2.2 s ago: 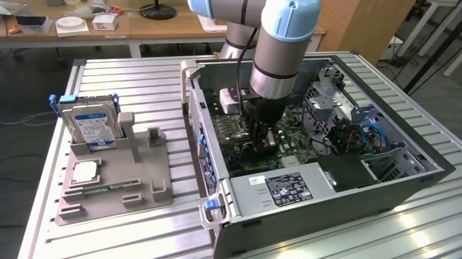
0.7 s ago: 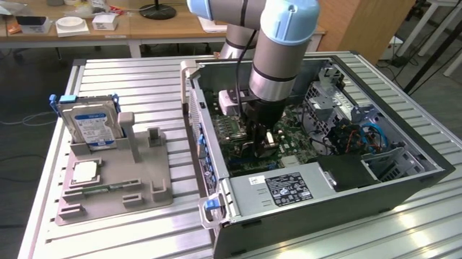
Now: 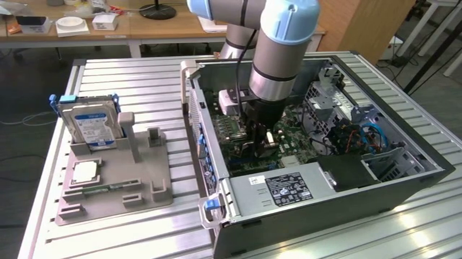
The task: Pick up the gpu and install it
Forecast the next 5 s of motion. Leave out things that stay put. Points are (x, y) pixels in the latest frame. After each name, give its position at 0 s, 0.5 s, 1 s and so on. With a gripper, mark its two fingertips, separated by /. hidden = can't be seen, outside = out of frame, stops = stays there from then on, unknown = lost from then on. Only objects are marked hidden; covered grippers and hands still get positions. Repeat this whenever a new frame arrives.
gripper: (248, 144)/(254, 158) (249, 141)/(255, 155) (250, 135)/(257, 149) (252, 128)/(257, 140) (254, 124)/(257, 130) (254, 123)/(254, 124) stops

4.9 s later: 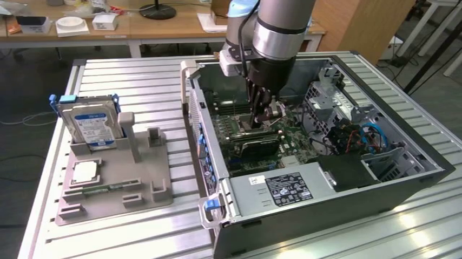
gripper: (254, 125)/(254, 125) (253, 128)/(253, 128) (252, 131)/(252, 131) (251, 134)/(252, 134) (252, 135)/(252, 135) (252, 138)/(252, 138) (252, 140)/(252, 140) (252, 140)/(252, 140) (252, 141)/(252, 141) (252, 138)/(252, 139) (251, 136)/(251, 136)

